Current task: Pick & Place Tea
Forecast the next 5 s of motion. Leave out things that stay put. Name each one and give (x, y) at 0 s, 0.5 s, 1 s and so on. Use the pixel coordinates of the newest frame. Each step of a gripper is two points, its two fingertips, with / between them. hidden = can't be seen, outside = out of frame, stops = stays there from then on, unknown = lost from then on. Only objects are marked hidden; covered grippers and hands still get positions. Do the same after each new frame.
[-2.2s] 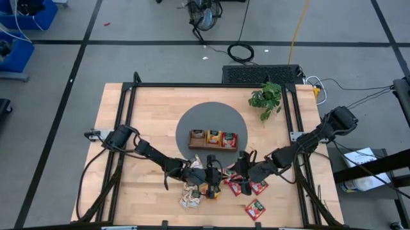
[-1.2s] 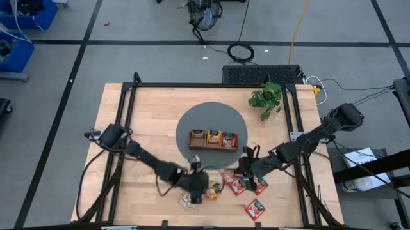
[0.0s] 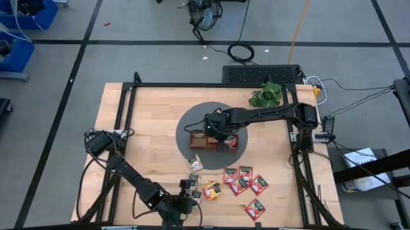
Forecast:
beige tea packet: (195, 198) (195, 198) (195, 198) (195, 198) (195, 198) (195, 198) (195, 198) (195, 198) (198, 196) (203, 195) (204, 195)
robot's left gripper: (198, 203)/(197, 204) (198, 202)/(198, 203) (198, 202)/(198, 203) (197, 200)/(197, 202) (195, 201)/(194, 203) (198, 208)/(198, 210) (194, 213)/(194, 215) (192, 209)/(192, 211) (193, 207)/(193, 208) (195, 202)/(195, 204) (195, 201)/(196, 203)
robot's right gripper: (216, 136)/(216, 136) (215, 136)/(215, 136) (214, 137)/(214, 134) (215, 130)/(215, 124) (229, 173)/(229, 170) (235, 175)/(235, 174) (218, 182)/(218, 182) (205, 192)/(204, 191) (205, 193)/(203, 187) (206, 190)/(205, 184) (209, 191)/(208, 186)

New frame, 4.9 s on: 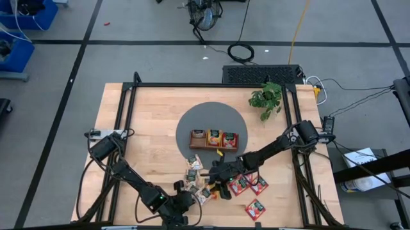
beige tea packet: (204, 195) (204, 197) (204, 197) (208, 203) (207, 205) (206, 207) stops
beige tea packet: (192, 189) (193, 189) (193, 189) (193, 188) (193, 189) (193, 189) (193, 189) (193, 186) (193, 183) stops
robot's left gripper: (195, 201)/(196, 203) (196, 201)/(196, 202) (196, 200)/(197, 202) (198, 198)/(199, 200) (198, 201)/(198, 203) (186, 193)/(187, 194) (185, 183)/(186, 184) (187, 181)/(188, 182) (188, 181)/(188, 183) (189, 180)/(189, 182) (191, 179)/(192, 181)
robot's right gripper: (208, 191)/(207, 185) (208, 196)/(207, 190) (208, 197)/(207, 192) (208, 196)/(206, 192) (208, 195)/(207, 194) (201, 178)/(200, 176) stops

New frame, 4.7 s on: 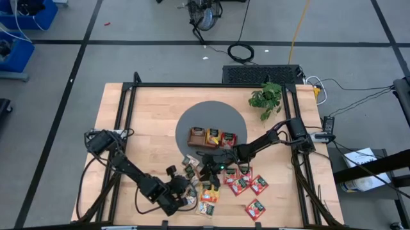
beige tea packet: (191, 172) (193, 172) (195, 172) (199, 183) stops
beige tea packet: (195, 181) (195, 180) (195, 180) (199, 185) (199, 185) (200, 185) (200, 185) (201, 185) (201, 185) (202, 186) (206, 188)
robot's left gripper: (190, 181)/(191, 182) (192, 180)/(193, 181) (190, 184)/(191, 185) (190, 181)/(191, 182) (191, 182)/(193, 188) (191, 183)/(193, 192) (191, 176)/(194, 185) (192, 172)/(195, 182) (198, 176)/(199, 181) (198, 178)/(198, 178) (198, 178)/(198, 178)
robot's right gripper: (199, 180)/(199, 175) (200, 180)/(200, 176) (202, 180)/(202, 180) (204, 182)/(204, 182) (205, 180)/(205, 180) (206, 179)/(206, 179) (206, 179)/(206, 179) (207, 181)/(207, 181) (207, 180)/(207, 180) (211, 181)/(210, 179) (210, 182)/(209, 176)

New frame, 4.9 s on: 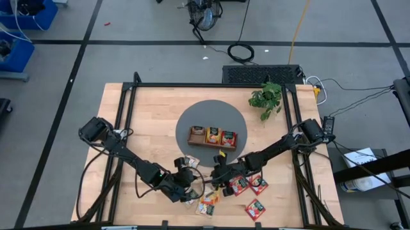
beige tea packet: (199, 183) (199, 181) (200, 180) (201, 179) (201, 179) (199, 180) (192, 147) (192, 132) (195, 131) stops
robot's left gripper: (198, 177)/(198, 178) (195, 179)/(195, 179) (198, 177)/(198, 177) (200, 177)/(200, 177) (200, 177)/(201, 178) (194, 184)/(194, 185) (175, 190)/(175, 191) (173, 188)/(173, 189) stops
robot's right gripper: (211, 183)/(209, 177) (208, 181)/(207, 174) (204, 176)/(203, 167) (203, 177)/(202, 170) (203, 177)/(203, 176) (203, 178)/(203, 178) (196, 151)/(196, 151) (199, 127)/(199, 127) (201, 131)/(201, 131) stops

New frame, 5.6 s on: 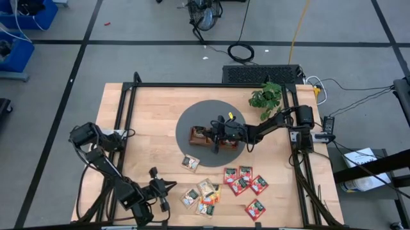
robot's left gripper: (177, 183)/(178, 183) (177, 183)/(178, 184) (178, 184)/(179, 185) (185, 176)/(185, 177) (183, 178)/(184, 179) (183, 179)/(183, 180) (195, 198)/(195, 199) (222, 195)/(222, 196) (232, 200)/(232, 200) (235, 203)/(235, 203) (233, 199)/(233, 200)
robot's right gripper: (202, 132)/(202, 132) (201, 133)/(202, 130) (208, 134)/(209, 129) (211, 144)/(211, 144) (196, 136)/(196, 136) (195, 136)/(195, 136) (221, 166)/(221, 166) (248, 176)/(248, 176) (248, 176)/(248, 176) (243, 180)/(242, 179) (243, 182)/(242, 176)

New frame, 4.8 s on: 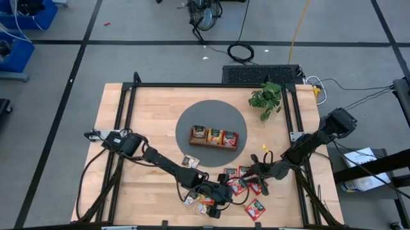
red tea packet: (239, 185) (240, 185) (240, 185) (242, 183) (243, 181) (243, 181) (243, 180) (238, 181) (233, 158) (230, 148) (228, 140)
robot's left gripper: (233, 201)/(232, 202) (234, 195)/(234, 195) (234, 195)/(234, 195) (235, 191)/(235, 191) (235, 186)/(235, 187) (236, 185)/(236, 186) (236, 184)/(236, 185) (226, 190)/(226, 191) (208, 195)/(208, 196) stops
robot's right gripper: (242, 182)/(241, 179) (243, 182)/(241, 175) (244, 180)/(243, 174) (244, 181)/(243, 175) (244, 181)/(243, 175) (244, 181)/(243, 176) (243, 179)/(243, 179) (243, 179)/(243, 179) (238, 156)/(238, 156) (232, 136)/(232, 136) (230, 136)/(230, 136)

